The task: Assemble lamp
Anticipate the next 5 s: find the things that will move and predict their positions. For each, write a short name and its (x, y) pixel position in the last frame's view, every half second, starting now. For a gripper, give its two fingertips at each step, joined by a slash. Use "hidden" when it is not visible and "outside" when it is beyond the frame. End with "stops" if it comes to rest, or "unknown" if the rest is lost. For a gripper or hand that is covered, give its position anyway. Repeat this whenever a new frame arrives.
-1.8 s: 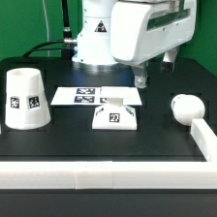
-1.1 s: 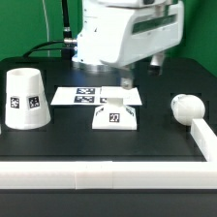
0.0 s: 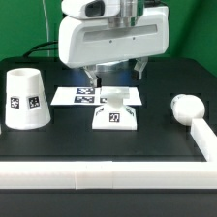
white lamp base: (115, 110) (115, 110) (115, 110) (115, 110) (115, 110) (115, 110) (125, 115) (147, 127) (168, 138) (178, 143) (180, 145)
gripper: (101, 87)/(133, 80) (100, 86)/(137, 82) (97, 87)/(134, 87) (94, 93)/(131, 92) (99, 97)/(129, 96) (101, 97)/(129, 96) (104, 98)/(132, 97) (130, 111)/(161, 109) (151, 122)/(185, 119) (163, 130)/(199, 127) (160, 131)/(202, 127)

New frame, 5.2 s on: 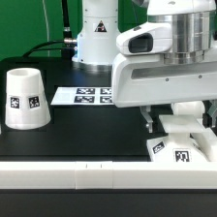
white lamp bulb: (188, 109) (188, 109) (188, 109) (188, 109) (188, 109) (188, 109) (188, 109) (188, 109) (185, 101) (178, 81) (169, 74)
gripper: (157, 130)/(203, 126) (150, 104)/(192, 101) (166, 95)/(206, 92) (165, 95)/(204, 92) (167, 96)/(206, 93) (172, 99)/(209, 97) (170, 109)/(205, 108) (172, 112)/(202, 111) (170, 109)/(199, 106) (156, 74)/(188, 68) (153, 85)/(186, 78)

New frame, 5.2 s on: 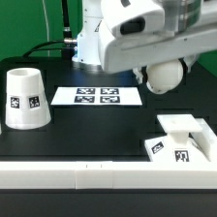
white lamp bulb: (164, 75) (159, 71) (161, 70) (173, 64) (177, 73) (187, 78) (192, 81) (188, 88) (187, 93) (187, 94) (184, 93)
gripper: (145, 79)/(179, 70) (140, 75)/(176, 68) (141, 64)/(179, 59) (150, 58)/(188, 55) (154, 74)/(192, 70) (167, 72)/(204, 68) (174, 75)/(209, 70) (169, 81)/(204, 77) (169, 88)/(204, 84) (167, 88)/(206, 85) (160, 80)/(202, 77)

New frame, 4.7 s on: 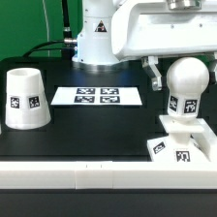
gripper: (165, 88)/(206, 84) (163, 71)/(205, 68) (162, 76)/(203, 70) (162, 82)/(203, 73) (165, 86)/(200, 78) (165, 86)/(200, 79) (162, 85)/(204, 82) (166, 82)/(203, 85) (165, 82)/(203, 86) (160, 81)/(210, 81) (160, 84)/(209, 79)

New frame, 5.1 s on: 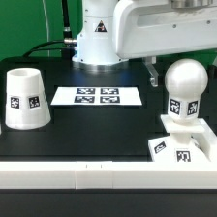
white lamp base: (181, 145) (181, 145) (181, 145) (181, 145) (180, 145) (179, 145) (178, 145) (175, 144) (177, 145) (179, 145) (181, 145)
white lamp bulb: (185, 94) (186, 94) (188, 94) (188, 94) (187, 94) (185, 94) (183, 94) (180, 94) (181, 95) (182, 96) (183, 97)
gripper: (162, 84)/(209, 78) (171, 87)/(206, 77) (185, 87)/(199, 76) (192, 88)/(191, 76) (195, 92)/(180, 78) (191, 91)/(177, 80) (178, 92)/(176, 79) (168, 91)/(183, 80) (163, 90)/(190, 81) (163, 88)/(203, 85) (165, 85)/(205, 87)

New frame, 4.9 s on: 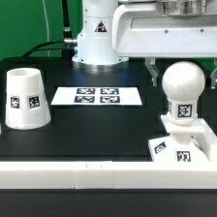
white lamp bulb: (183, 97) (183, 97) (185, 97) (184, 98) (184, 98) (184, 98) (184, 98) (184, 98) (184, 97) (183, 97) (178, 98)
gripper: (164, 86)/(205, 87) (168, 84)/(204, 89) (167, 84)/(207, 89) (160, 86)/(209, 84) (160, 91)/(205, 82) (166, 93)/(198, 81) (185, 91)/(197, 77) (194, 92)/(191, 77) (194, 97)/(178, 81) (191, 96)/(176, 83) (179, 97)/(177, 82)

